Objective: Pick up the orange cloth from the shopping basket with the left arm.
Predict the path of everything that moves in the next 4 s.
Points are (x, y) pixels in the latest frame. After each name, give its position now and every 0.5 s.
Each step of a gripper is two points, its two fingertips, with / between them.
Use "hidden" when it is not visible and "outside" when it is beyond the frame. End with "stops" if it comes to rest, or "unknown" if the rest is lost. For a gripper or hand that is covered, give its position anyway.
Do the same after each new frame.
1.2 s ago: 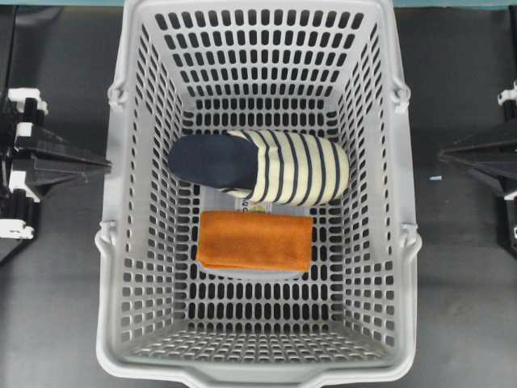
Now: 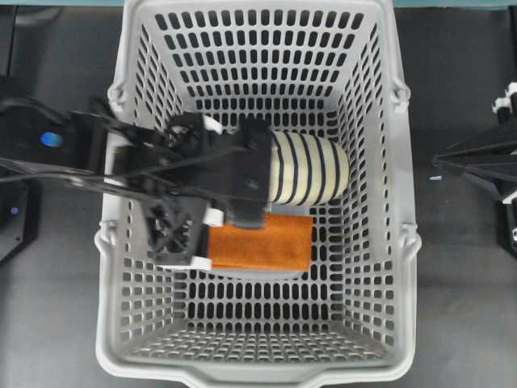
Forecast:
orange cloth: (254, 241) (254, 241) (254, 241) (255, 241) (257, 243) (260, 216) (257, 205) (253, 194) (250, 186)
robot's left gripper: (248, 206)/(247, 212) (273, 196)/(268, 258) (275, 207)/(273, 267) (270, 212)/(268, 269) (265, 231)/(265, 246) (280, 210)/(280, 226) (265, 187)/(264, 206) (265, 182)/(264, 201) (265, 174)/(265, 193)
robot's right gripper: (457, 165)/(456, 153) (460, 164)/(458, 152) (461, 164)/(459, 152) (461, 163)/(459, 152) (462, 162)/(461, 151) (466, 162)/(465, 151) stops

